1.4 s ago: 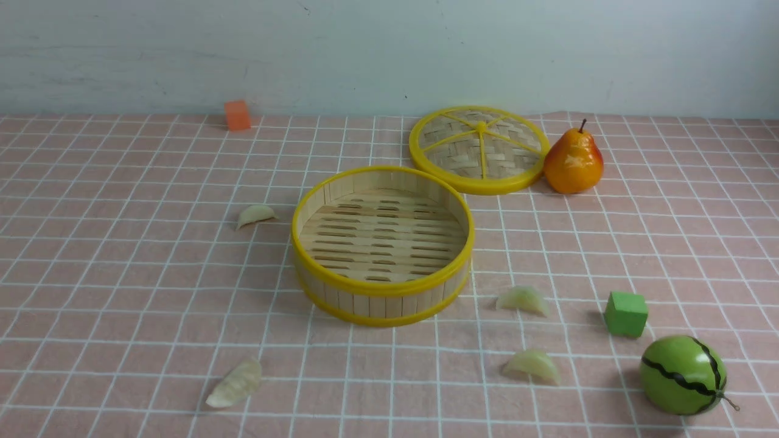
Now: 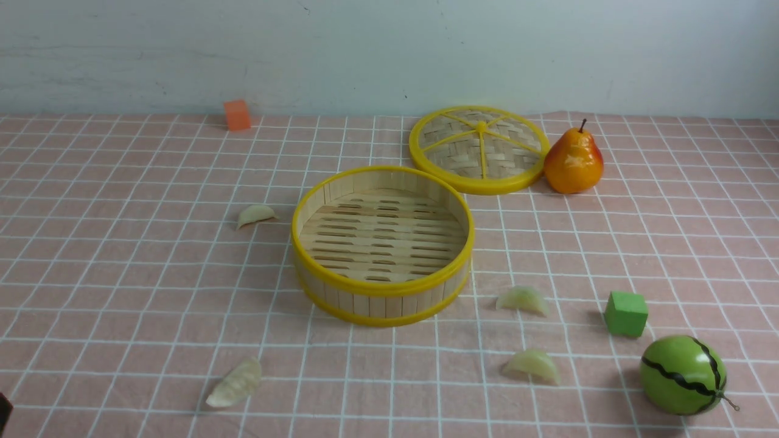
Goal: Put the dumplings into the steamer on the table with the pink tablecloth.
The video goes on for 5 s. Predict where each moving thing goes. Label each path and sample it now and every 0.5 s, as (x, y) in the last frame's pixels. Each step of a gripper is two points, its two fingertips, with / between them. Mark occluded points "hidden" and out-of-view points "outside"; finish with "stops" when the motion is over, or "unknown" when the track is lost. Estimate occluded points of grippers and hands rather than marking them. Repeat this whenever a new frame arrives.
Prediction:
white dumpling: (256, 215) (256, 215) (256, 215) (256, 215) (256, 215) (256, 215) (306, 218) (348, 223) stops
white dumpling: (235, 383) (235, 383) (235, 383) (235, 383) (235, 383) (235, 383) (235, 383) (235, 383) (235, 383) (235, 383) (269, 335)
robot's left gripper: outside/(1, 415) outside (58, 124)/(58, 124) (214, 172)/(214, 172) (239, 182)/(266, 196) (253, 204)/(270, 212) (277, 129)/(297, 130) (345, 210)/(372, 215) (254, 199)/(290, 206) (228, 357)/(267, 370) (240, 379)/(269, 388)
robot's right gripper: outside outside (764, 280)/(765, 280) (621, 369)/(622, 369) (602, 365)/(603, 364) (588, 372)/(590, 371) (583, 372)/(585, 371) (578, 373)/(580, 371) (579, 386)/(582, 385) (577, 393)/(579, 391) (574, 393)/(576, 391)

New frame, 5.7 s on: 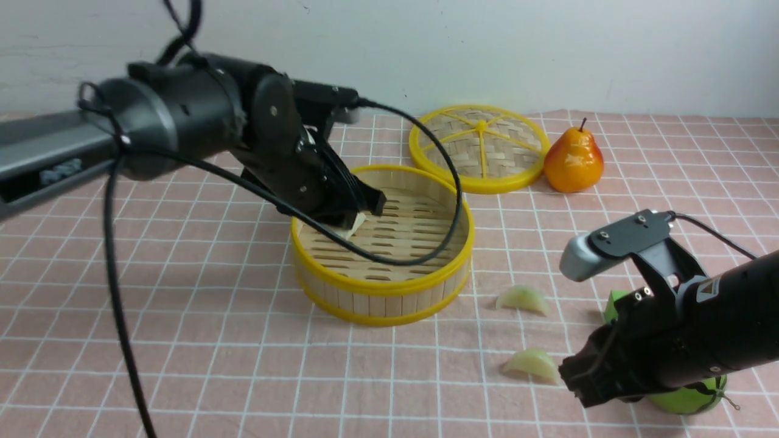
white dumpling: (349, 221) hidden (348, 266) (349, 259) stops
pale green dumpling: (522, 299) (522, 299) (522, 299) (522, 299) (527, 304) (509, 290) (450, 235) (425, 218) (423, 226) stops
pale green dumpling: (532, 365) (532, 365) (532, 365) (532, 365) (532, 365) (532, 365) (532, 365) (532, 365) (532, 365) (535, 365) (502, 337)
robot's left gripper: (330, 211)/(352, 217) (367, 270)/(388, 279) (337, 252)/(371, 265) (276, 117)/(319, 129) (83, 293)/(114, 299) (5, 416)/(32, 422) (47, 411)/(72, 417) (48, 404)/(73, 410) (47, 416)/(74, 421) (61, 416)/(88, 421) (66, 409)/(93, 414)
robot's right gripper: (564, 379)/(567, 376) (564, 383)/(568, 381) (559, 384)/(563, 381) (556, 359)/(568, 351) (501, 291)/(533, 264) (515, 287)/(516, 286) (440, 157)/(441, 157) (407, 203)/(414, 200) (473, 201)/(510, 176) (517, 372)/(540, 349) (459, 244)/(475, 231)

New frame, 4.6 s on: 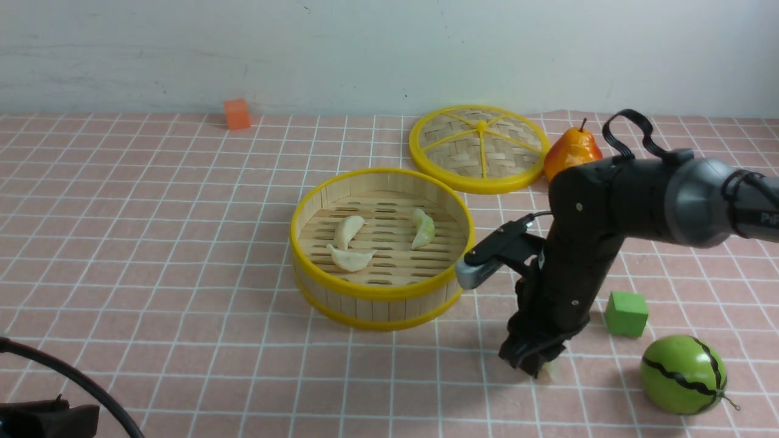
pale green dumpling: (536, 365) (493, 330) (451, 295) (409, 260) stops
robot's left gripper: (61, 416)/(88, 422) (66, 408)/(93, 413) (62, 404)/(91, 411) (60, 405)/(92, 411) (56, 408)/(90, 415) (56, 408)/(90, 415) (55, 408)/(90, 416) (54, 409)/(89, 417) (54, 409)/(89, 417) outside outside
robot's right gripper: (523, 368)/(538, 352) (425, 213)/(441, 201) (398, 261)/(425, 232) outside (713, 275)/(713, 275) outside outside outside stops

